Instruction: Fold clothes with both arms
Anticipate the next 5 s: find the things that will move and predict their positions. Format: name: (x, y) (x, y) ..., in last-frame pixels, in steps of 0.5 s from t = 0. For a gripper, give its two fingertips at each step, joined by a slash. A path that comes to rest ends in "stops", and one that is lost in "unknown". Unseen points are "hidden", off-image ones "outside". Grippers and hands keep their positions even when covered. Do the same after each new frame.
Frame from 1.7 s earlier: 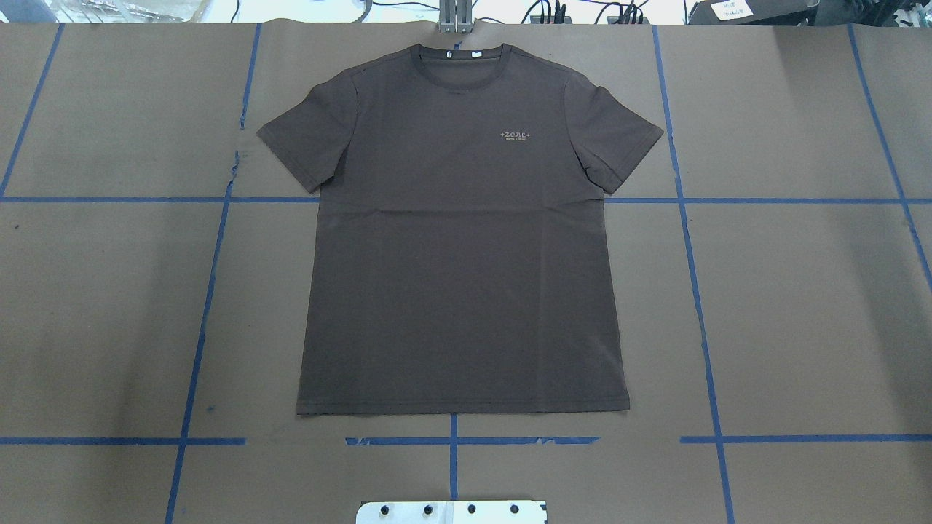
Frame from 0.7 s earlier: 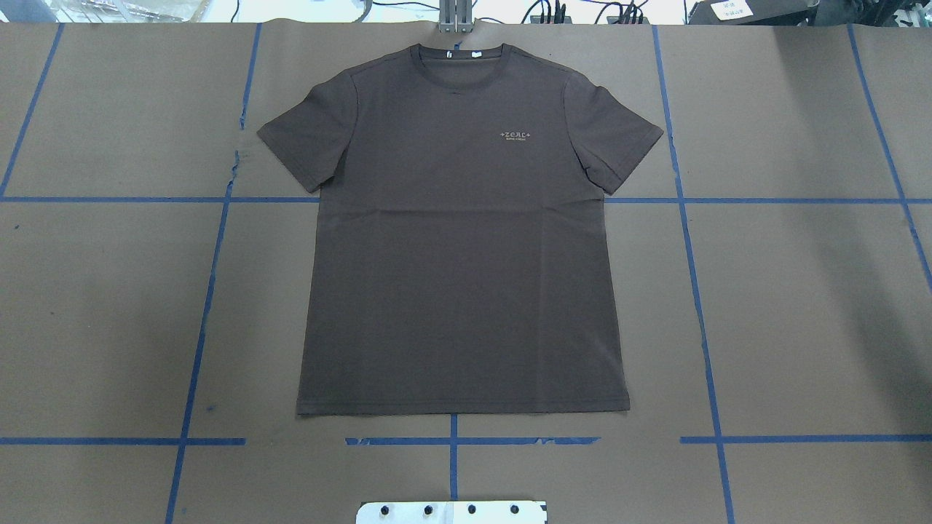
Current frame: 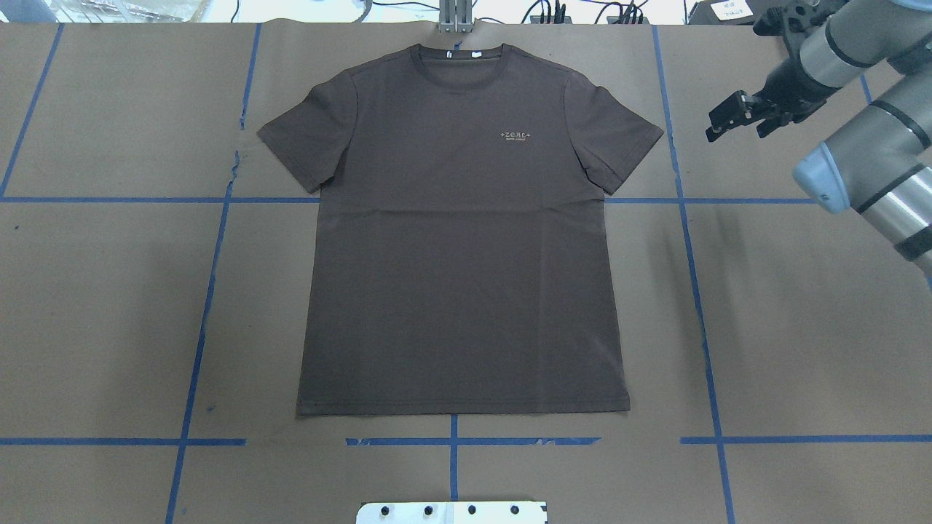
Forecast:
robot's left gripper: outside outside outside outside outside outside outside outside outside outside (54, 73)/(109, 80)
robot's right gripper: (706, 135)/(753, 131) (655, 113)/(700, 110) (634, 121)/(678, 117) (630, 126)/(674, 122) (634, 134)/(676, 131) (641, 135)/(661, 134) (635, 121)/(636, 121) (587, 84)/(588, 84) (528, 91)/(529, 91) (515, 95)/(537, 93) (529, 104)/(580, 106)

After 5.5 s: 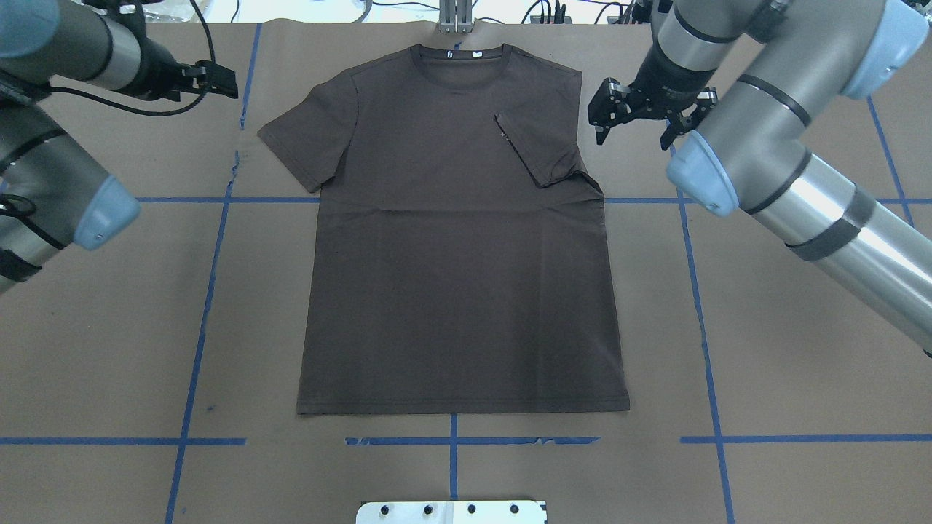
robot's left gripper: (179, 96)/(232, 94) (228, 105)/(276, 100) (236, 115)/(283, 111) (244, 127)/(291, 124) (248, 130)/(292, 127) (262, 128)/(285, 127) (294, 112)/(297, 112) (359, 79)/(361, 79) (400, 102)/(402, 101) (424, 127)/(425, 127) (410, 122)/(441, 112)
robot's right gripper: (599, 141)/(657, 145) (621, 167)/(680, 170) (617, 175)/(674, 171) (616, 175)/(673, 170) (614, 173)/(671, 168) (612, 170)/(669, 165) stops

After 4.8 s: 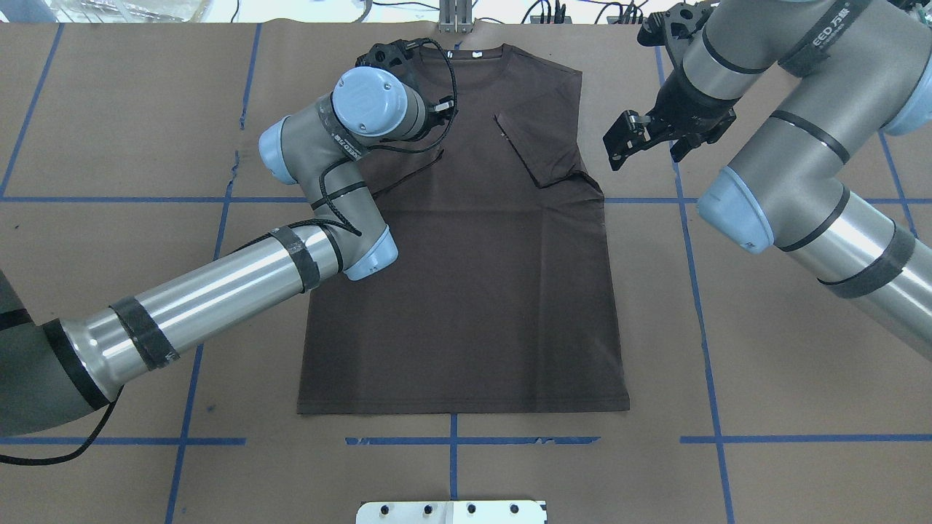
robot's left gripper: (419, 128)/(438, 121) (392, 127)/(439, 113) (300, 172)/(352, 165) (216, 209)/(273, 205) (215, 209)/(273, 205) (217, 208)/(275, 204) (217, 208)/(275, 204) (216, 208)/(274, 204) (216, 208)/(274, 204) (222, 229)/(279, 220) (267, 345)/(321, 321)
robot's right gripper: (614, 166)/(670, 158) (612, 174)/(668, 166) (599, 230)/(659, 228) (590, 332)/(647, 339) (596, 381)/(651, 390) (593, 398)/(648, 406) (591, 402)/(643, 409) (598, 403)/(630, 407) (612, 404)/(613, 404) (609, 398)/(610, 398) (611, 376)/(612, 377)

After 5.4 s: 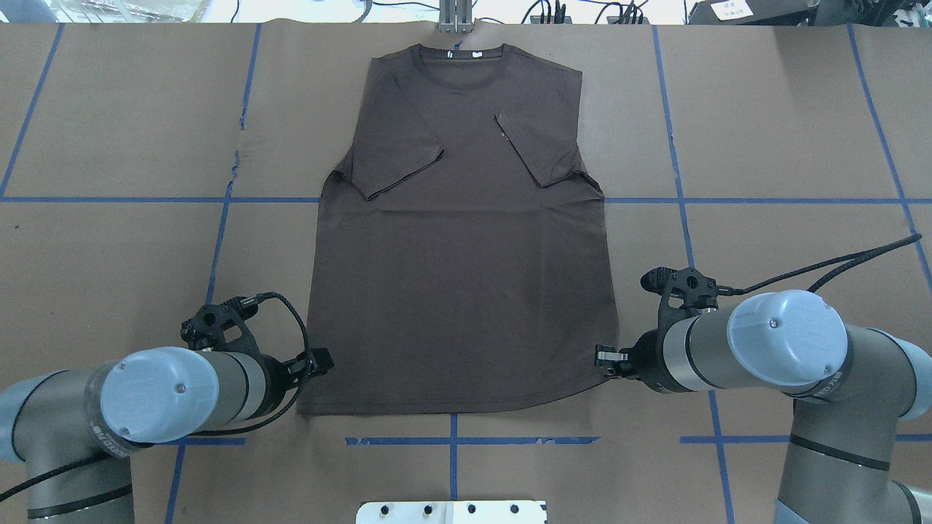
dark brown T-shirt: (462, 237) (462, 237) (462, 237) (462, 237) (462, 237) (457, 256) (444, 306) (440, 308) (441, 258) (440, 237) (439, 219)
robot's left gripper: (269, 395)/(322, 368) (276, 417)/(325, 393) (282, 414)/(322, 395) (298, 408)/(317, 399) (314, 400)/(315, 399) (291, 405)/(293, 404) (283, 499)/(285, 499) (268, 464)/(270, 464) (273, 322)/(274, 321) (280, 212)/(281, 212) (281, 164)/(283, 163)
robot's right gripper: (607, 371)/(608, 371) (597, 367)/(599, 367) (596, 364)/(597, 364) (597, 363)/(598, 363) (597, 363)/(598, 363) (596, 374)/(597, 374) (608, 442)/(609, 443) (612, 396)/(613, 396) (593, 268)/(594, 268) (585, 183)/(586, 183) (576, 133)/(577, 133)

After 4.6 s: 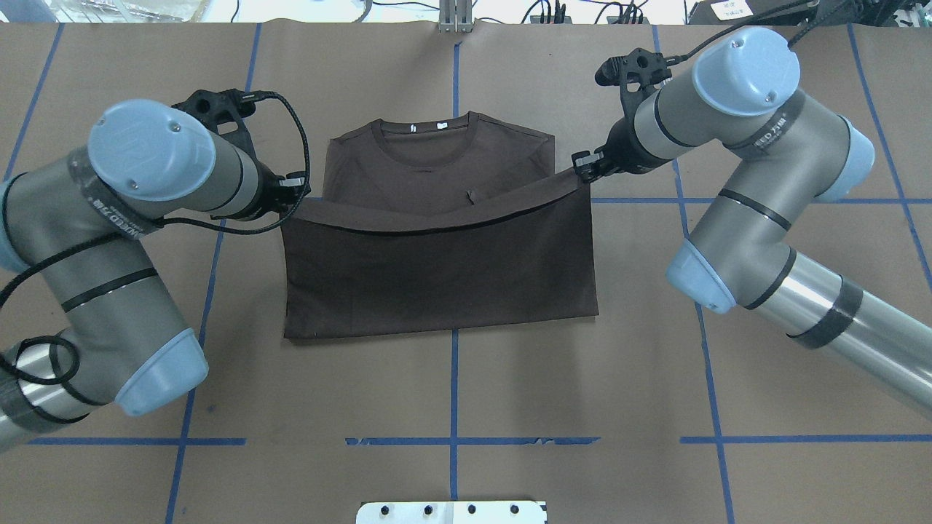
dark brown T-shirt: (440, 234) (439, 218) (439, 212) (440, 209) (440, 209) (440, 210) (440, 210) (440, 210) (440, 210) (449, 219) (504, 276)
robot's left gripper: (281, 204)/(282, 204) (280, 160)/(282, 160) (282, 145)/(283, 144) (292, 136)/(294, 136) (270, 120)/(306, 109) (270, 113)/(323, 96) (274, 111)/(329, 90) (276, 109)/(331, 88) (278, 107)/(333, 86) (279, 106)/(335, 85) (288, 119)/(344, 98)
robot's right gripper: (585, 175)/(586, 175) (576, 130)/(577, 130) (570, 112)/(571, 112) (564, 105)/(565, 105) (549, 110)/(574, 107) (535, 178)/(585, 179) (552, 238)/(601, 244) (552, 256)/(598, 261) (565, 261)/(582, 263) (578, 265)/(579, 265) (632, 352)/(633, 352)

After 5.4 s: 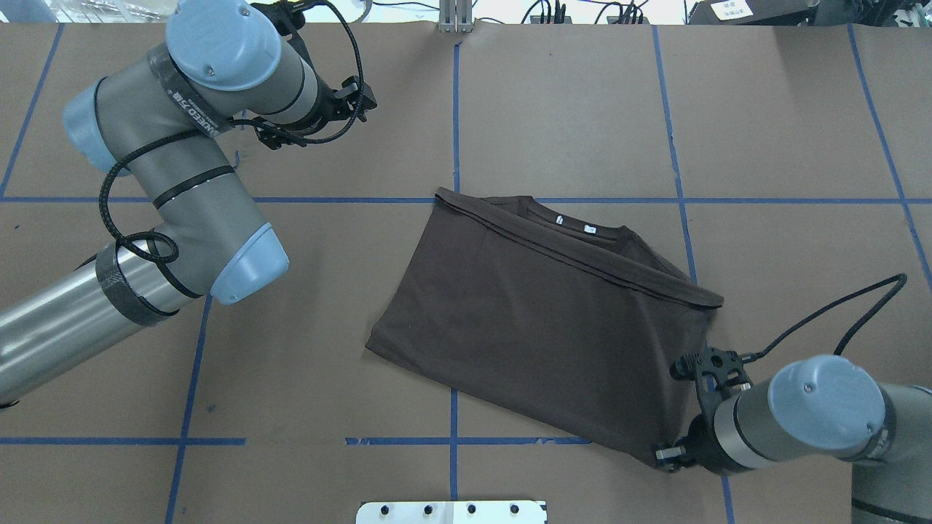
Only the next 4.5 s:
dark brown T-shirt: (548, 320) (550, 329) (552, 337) (552, 339) (552, 339) (552, 339) (552, 339) (552, 339) (537, 329) (495, 300)
robot's left gripper: (304, 139)/(359, 117) (322, 163)/(377, 141) (350, 295)/(398, 269) (373, 381)/(414, 354) (368, 361)/(407, 334) (368, 356)/(402, 332) (369, 355)/(399, 334) (382, 345)/(386, 342) (369, 307)/(370, 306) (336, 228)/(337, 227)
robot's right gripper: (665, 456)/(666, 456) (650, 491)/(676, 486) (611, 393)/(666, 391) (601, 332)/(657, 335) (600, 327)/(655, 331) stops

